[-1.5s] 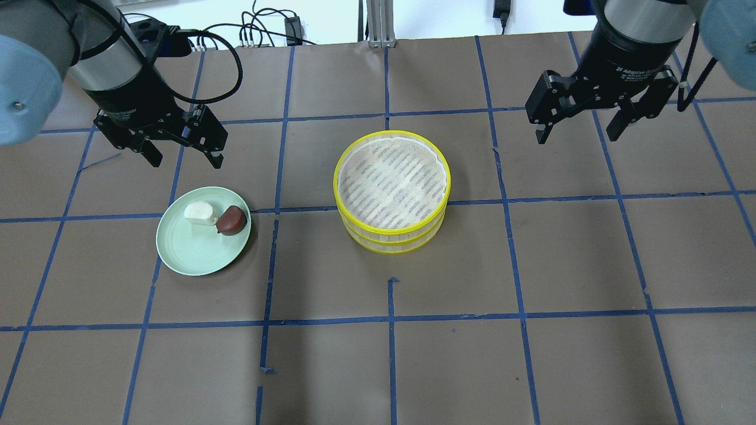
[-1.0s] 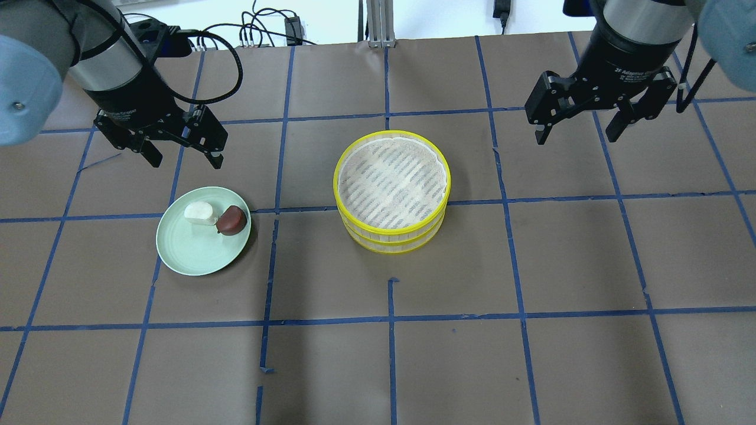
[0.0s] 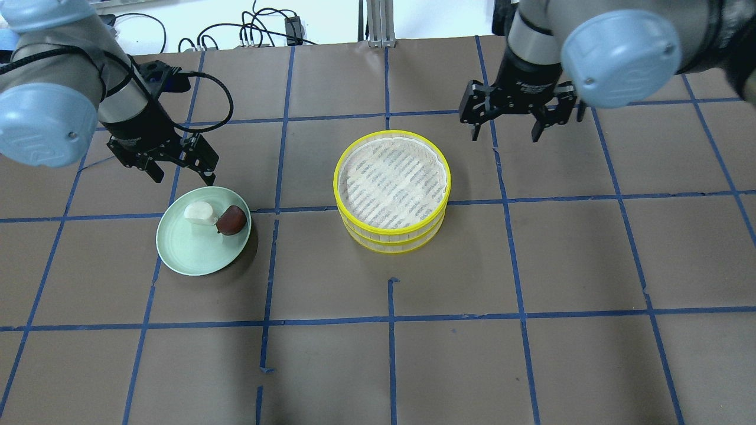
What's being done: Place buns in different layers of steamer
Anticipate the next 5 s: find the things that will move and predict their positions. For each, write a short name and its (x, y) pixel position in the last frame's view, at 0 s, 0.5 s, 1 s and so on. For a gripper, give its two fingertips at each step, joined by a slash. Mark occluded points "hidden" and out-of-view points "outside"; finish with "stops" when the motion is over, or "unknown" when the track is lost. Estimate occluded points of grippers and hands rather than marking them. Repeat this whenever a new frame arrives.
white bun: (200, 212) (200, 212) (200, 212) (197, 210) (188, 201) (229, 168) (332, 149) (390, 161) (392, 161) (379, 174) (373, 181)
yellow-rimmed steamer tier: (392, 185) (392, 185) (392, 185) (394, 184) (400, 177) (478, 148) (560, 146) (570, 150) (568, 152) (565, 155) (528, 149)
robot's left gripper: (163, 179)/(211, 181) (175, 198)/(216, 200) (177, 203)/(216, 206) (185, 212)/(215, 215) (189, 204)/(195, 205) (214, 163)/(220, 164) (330, 147)/(335, 147) (395, 160)/(402, 159) (386, 163)/(419, 155) (357, 147)/(400, 144) (302, 133)/(347, 133)
robot's right gripper: (477, 135)/(532, 137) (436, 162)/(483, 163) (426, 174)/(470, 175) (439, 177)/(450, 177) (452, 176)/(457, 176) (533, 148)/(537, 149) (626, 146)/(631, 146) (635, 149)/(640, 150) (632, 152)/(637, 152) (627, 157)/(633, 157) (599, 156)/(604, 157)

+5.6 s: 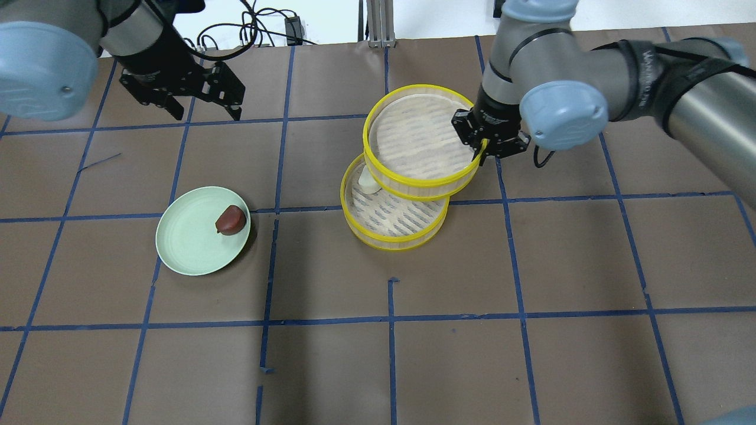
yellow-rimmed steamer tier: (422, 142) (395, 158) (393, 166) (393, 172) (394, 179) stops
robot's left gripper: (187, 115)/(240, 115) (160, 126)/(215, 126) (163, 134)/(218, 134) (163, 136)/(218, 137) (162, 136)/(216, 137) (161, 137)/(216, 139) (161, 138)/(215, 141) (161, 140)/(215, 142) (162, 148)/(215, 151) (157, 156)/(209, 162) (188, 178)/(232, 186)
robot's right gripper: (480, 158)/(485, 159) (444, 174)/(448, 176) (443, 183)/(447, 185) (444, 191)/(448, 193) (446, 196)/(450, 198) (445, 197)/(450, 199) (439, 190)/(463, 201) (490, 137)/(542, 156) (561, 128)/(638, 138) (561, 121)/(634, 120) (569, 116)/(641, 112)

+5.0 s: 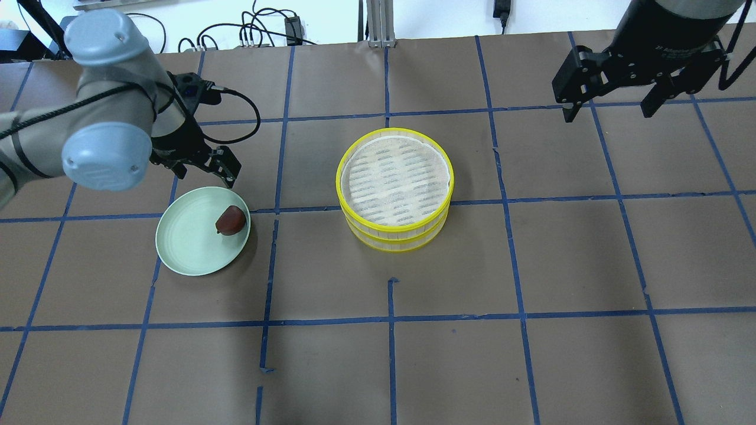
brown bun: (230, 220) (230, 220) (226, 218) (219, 215) (218, 193) (269, 154) (363, 155) (408, 166) (429, 164) stops
robot's left gripper: (185, 175)/(229, 183) (206, 200)/(246, 209) (217, 208)/(247, 216) (226, 202)/(232, 203) (221, 180)/(222, 180) (277, 137)/(278, 137) (372, 132)/(373, 132) (383, 142)/(408, 134) (337, 122)/(384, 117) (231, 127)/(282, 127) (206, 142)/(261, 144)
robot's right gripper: (569, 116)/(641, 112) (568, 118)/(640, 114) (564, 116)/(634, 117) (565, 117)/(634, 118) (566, 121)/(636, 121) (565, 121)/(634, 121) (566, 121)/(635, 120) (569, 121)/(639, 120) (575, 121)/(646, 119) (566, 122)/(635, 121) (532, 126)/(597, 125)

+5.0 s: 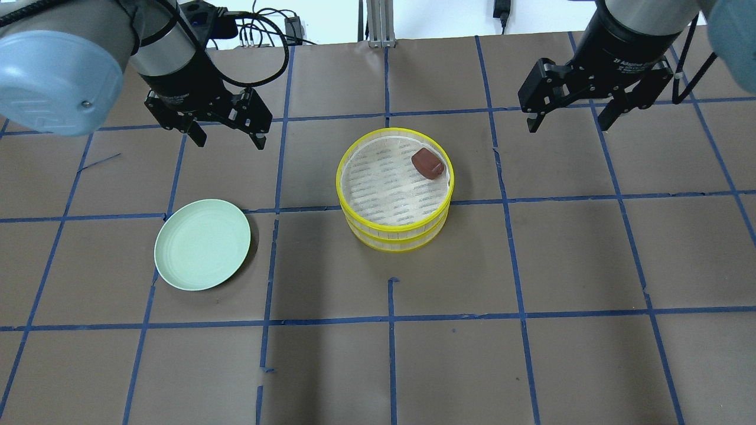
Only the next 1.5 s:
robot's left gripper: (206, 142)/(261, 144) (198, 140)/(253, 142) (180, 133)/(236, 134) (182, 136)/(237, 137)

